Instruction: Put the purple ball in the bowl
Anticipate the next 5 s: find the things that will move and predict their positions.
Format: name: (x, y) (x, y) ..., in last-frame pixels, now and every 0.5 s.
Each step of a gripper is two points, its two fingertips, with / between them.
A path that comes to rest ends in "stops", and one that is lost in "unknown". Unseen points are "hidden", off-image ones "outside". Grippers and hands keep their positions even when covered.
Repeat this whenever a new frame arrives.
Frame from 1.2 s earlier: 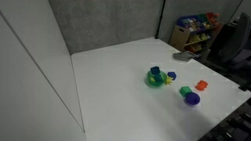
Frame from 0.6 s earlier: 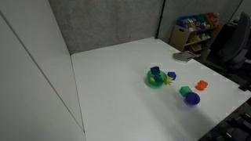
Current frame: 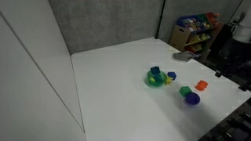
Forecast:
purple bumpy ball: (193, 99) (193, 99) (193, 99) (193, 99) (192, 98) (191, 97) (190, 95) (183, 81) (175, 71) (169, 70) (167, 72)
gripper: (232, 72)/(218, 77) (222, 82)/(208, 85) (215, 87)/(201, 89) (208, 89)/(195, 91) (203, 96)/(191, 97) (200, 99)/(190, 100) (196, 95)/(188, 97) (189, 81)/(182, 82) (181, 70)/(174, 71) (173, 71)/(166, 71) (172, 73)/(164, 74)

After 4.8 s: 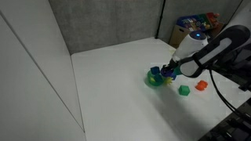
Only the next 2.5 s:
gripper: (171, 73)/(165, 73) (174, 73)/(163, 75) (173, 71)/(162, 73) (172, 68)/(160, 69) (184, 71)/(172, 72) (204, 71)/(192, 74)

